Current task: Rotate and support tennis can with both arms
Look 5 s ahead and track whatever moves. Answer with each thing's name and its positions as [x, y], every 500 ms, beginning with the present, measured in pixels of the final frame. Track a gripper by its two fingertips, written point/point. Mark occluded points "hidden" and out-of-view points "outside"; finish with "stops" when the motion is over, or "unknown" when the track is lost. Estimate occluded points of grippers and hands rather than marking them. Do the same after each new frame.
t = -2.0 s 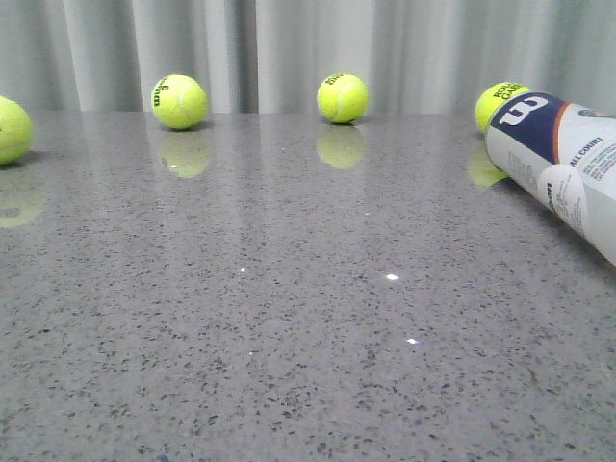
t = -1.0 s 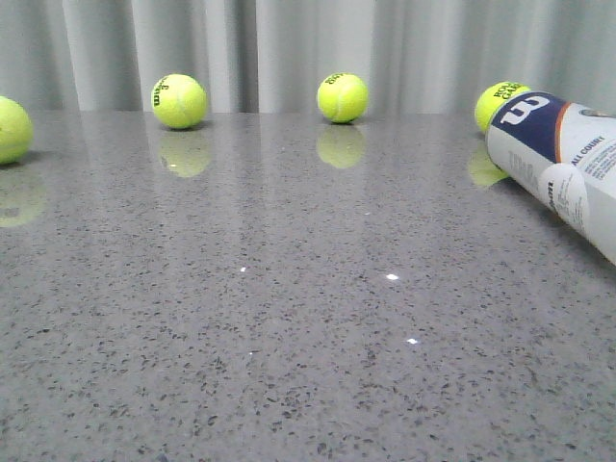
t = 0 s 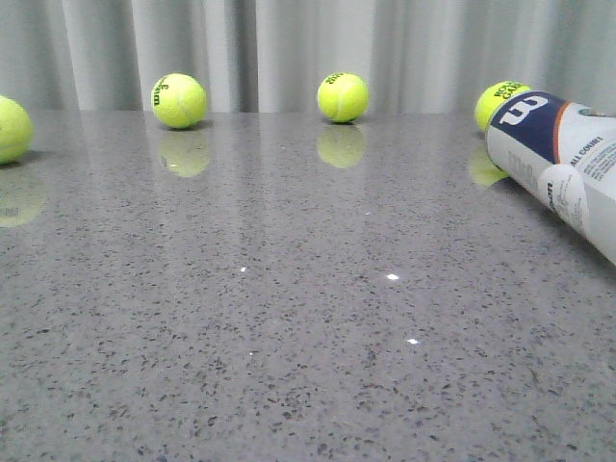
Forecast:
Wilson tennis ball can: [587, 166] [592, 164] [578, 153] [461, 97] [378, 144] [362, 161] [357, 163] stops
robot's right gripper: outside [574, 133]/outside [571, 133]/outside [439, 55]/[477, 43] [357, 153]/[356, 123] [355, 161]/[354, 130] [355, 168]/[354, 128] [360, 83]/[366, 43] outside outside outside

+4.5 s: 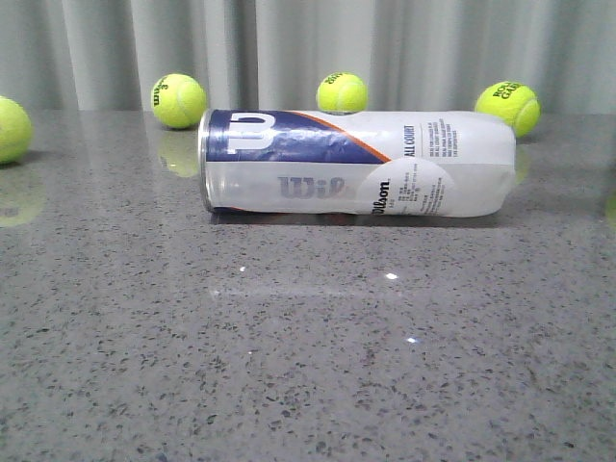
Wilson tennis ball can: [357, 163] [357, 163] [357, 163] [357, 163] [357, 163] [357, 163] [357, 163] [357, 163] [357, 163] [357, 163] [379, 152]
robot's left gripper: outside outside outside outside outside outside outside [8, 86]/[72, 23] [164, 125]/[220, 64] [237, 144]/[285, 80] [260, 123]/[273, 104]

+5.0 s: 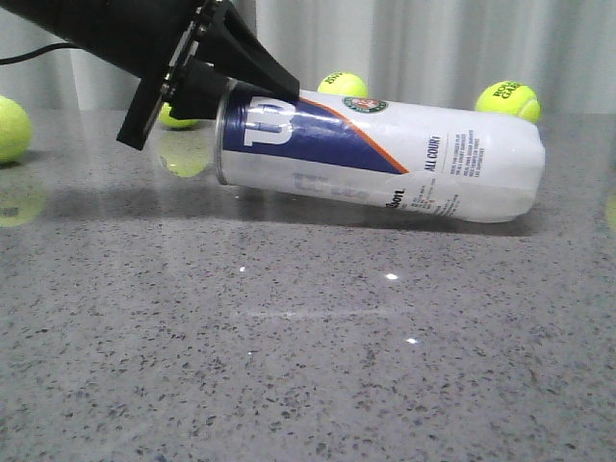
Wilson tennis ball can: [379, 152] [385, 125] [298, 97] [211, 69] [189, 64] [172, 59] [184, 57] stops
robot's left gripper: [260, 123]/[273, 104] [287, 62]/[290, 57] outside outside outside outside outside outside outside outside outside

